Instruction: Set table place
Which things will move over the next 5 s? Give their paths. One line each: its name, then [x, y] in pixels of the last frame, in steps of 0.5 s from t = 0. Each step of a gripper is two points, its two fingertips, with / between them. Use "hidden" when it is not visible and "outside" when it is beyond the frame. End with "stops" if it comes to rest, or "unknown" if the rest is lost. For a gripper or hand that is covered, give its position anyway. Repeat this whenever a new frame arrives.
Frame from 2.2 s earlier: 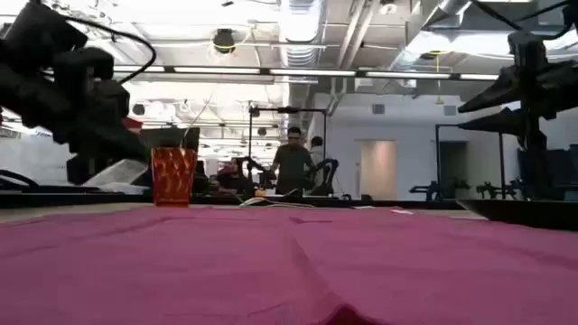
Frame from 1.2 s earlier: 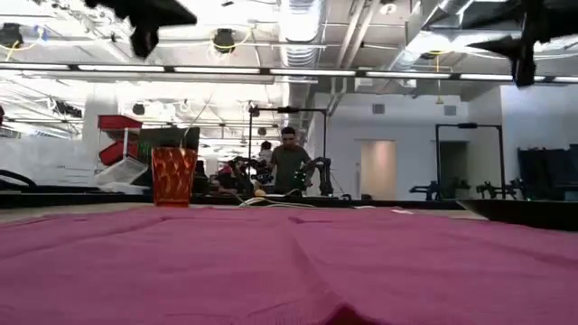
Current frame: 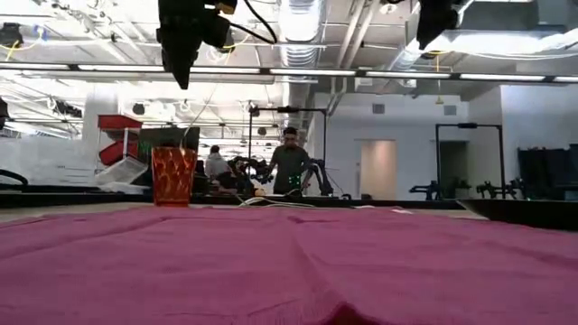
orange translucent cup: [173, 176] [173, 176] [173, 176] [178, 175] [188, 173] [185, 177] [181, 180] [178, 183] [173, 183] [168, 183] [161, 183]
left gripper: [185, 89]/[182, 87] [181, 111]/[178, 107] [176, 132]/[173, 128] [171, 169]/[169, 164] [152, 192]/[154, 187] [155, 193]/[157, 187] [159, 193]/[161, 187] [163, 193]/[164, 188] [152, 199]/[158, 194] [142, 204]/[152, 200] [137, 208]/[151, 205]
right gripper: [421, 51]/[419, 43] [421, 79]/[419, 71] [422, 107]/[418, 99] [418, 148]/[410, 141] [413, 171]/[405, 164] stops

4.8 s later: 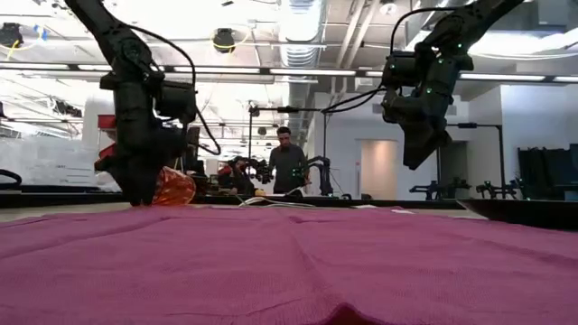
pink cloth napkin: [289, 264] [289, 264] [289, 264] [289, 264] [289, 264] [289, 263] [289, 262] [289, 257] [289, 247] [289, 237] [289, 226]
orange translucent cup: [164, 183] [156, 183] [150, 183] [145, 183] [145, 183] [145, 183] [145, 183] [145, 183] [144, 183] hidden hidden
left gripper: [135, 208]/[148, 204] [139, 208]/[155, 206] [150, 206]/[158, 204] [154, 203]/[161, 201] [154, 203]/[161, 201] [155, 203]/[162, 201] [157, 199]/[163, 197] [158, 178]/[162, 176] [149, 148]/[154, 146] [138, 130]/[143, 128] [126, 101]/[131, 99]
right gripper: [413, 171]/[405, 164] [413, 171]/[405, 164] [413, 171]/[405, 164] [419, 189]/[412, 181] [412, 205]/[405, 200] [403, 207]/[397, 205] [396, 197]/[392, 196] [403, 173]/[399, 171] [402, 148]/[398, 146] [419, 117]/[414, 115] [443, 92]/[437, 89]

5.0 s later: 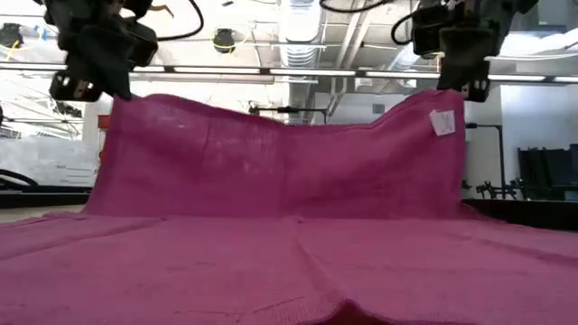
pink cloth napkin: [289, 226] [285, 208] [287, 222] [287, 175] [285, 175] [283, 213] [284, 256] [289, 269] stops
left gripper: [126, 101]/[131, 99] [36, 87]/[43, 85] [0, 72]/[11, 69] outside outside outside outside outside outside outside outside
right gripper: [443, 92]/[437, 89] [483, 74]/[475, 71] [537, 80]/[525, 79] [569, 45]/[555, 42] [576, 56]/[576, 52] outside outside outside [560, 202]/[534, 188] [550, 200]/[524, 185] [539, 198]/[515, 182]

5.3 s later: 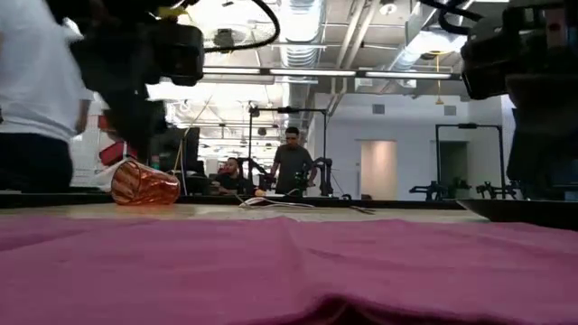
pink cloth napkin: [289, 269] [288, 268] [283, 262] [280, 255] [280, 255] [280, 255] [280, 255] [279, 255] [279, 255] [276, 249] [269, 240]
left gripper: [144, 161]/[151, 155] [0, 191]/[23, 195] [0, 207]/[0, 201] [0, 186]/[0, 182] [0, 190]/[0, 185] [0, 193]/[0, 189] [0, 192]/[0, 188] [0, 200]/[0, 193] [0, 216]/[1, 207] [0, 213]/[1, 205] [0, 206]/[0, 199]
right gripper: [533, 197]/[509, 181] [544, 200]/[523, 187] [521, 198]/[505, 187] [481, 199]/[475, 191] [454, 210]/[448, 203] [428, 220]/[422, 214] [399, 207]/[392, 201] [409, 196]/[403, 190] [436, 216]/[428, 211] [408, 217]/[402, 212] [394, 197]/[388, 190]

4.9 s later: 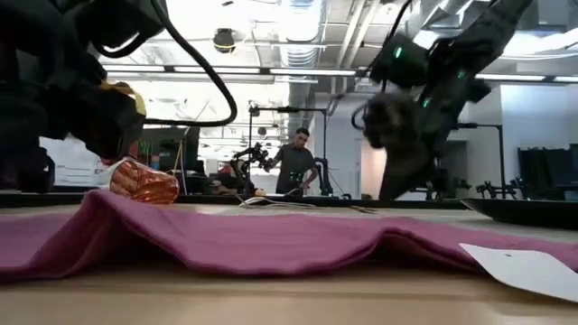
pink cloth napkin: [269, 240] [272, 240] [275, 233] [280, 231] [285, 231] [290, 231] stops
left gripper: [0, 206]/[0, 199] [0, 219]/[9, 215] [84, 215]/[96, 211] [150, 196]/[160, 192] [206, 175]/[213, 171] [262, 154]/[267, 150] [298, 155]/[312, 148] [321, 162]/[341, 153] [309, 168]/[321, 164] [304, 168]/[311, 165] [295, 190]/[301, 188]
right gripper: [385, 206]/[379, 200] [454, 211]/[448, 206] [530, 237]/[519, 232] [518, 221]/[508, 217] [484, 196]/[475, 191] [449, 170]/[443, 165] [451, 150]/[444, 141] [461, 137]/[454, 125] [464, 152]/[453, 138] [444, 169]/[431, 151] [442, 176]/[428, 161]

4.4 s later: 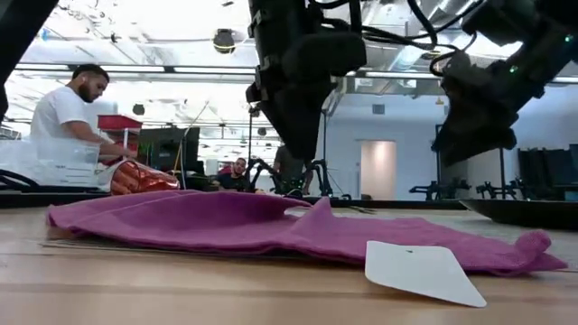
left gripper: [306, 163]/[312, 161] [297, 186]/[303, 183] [288, 208]/[294, 206] [253, 200]/[258, 199] [272, 179]/[277, 177] [263, 174]/[274, 170] [257, 171]/[272, 165] [259, 177]/[273, 172] [252, 193]/[269, 190] [254, 178]/[266, 177] [262, 172]/[275, 169]
right gripper: [444, 167]/[432, 149] [443, 175]/[429, 159] [441, 182]/[425, 169] [440, 181]/[424, 168] [439, 181]/[423, 167] [436, 178]/[421, 165] [434, 175]/[419, 163] stops

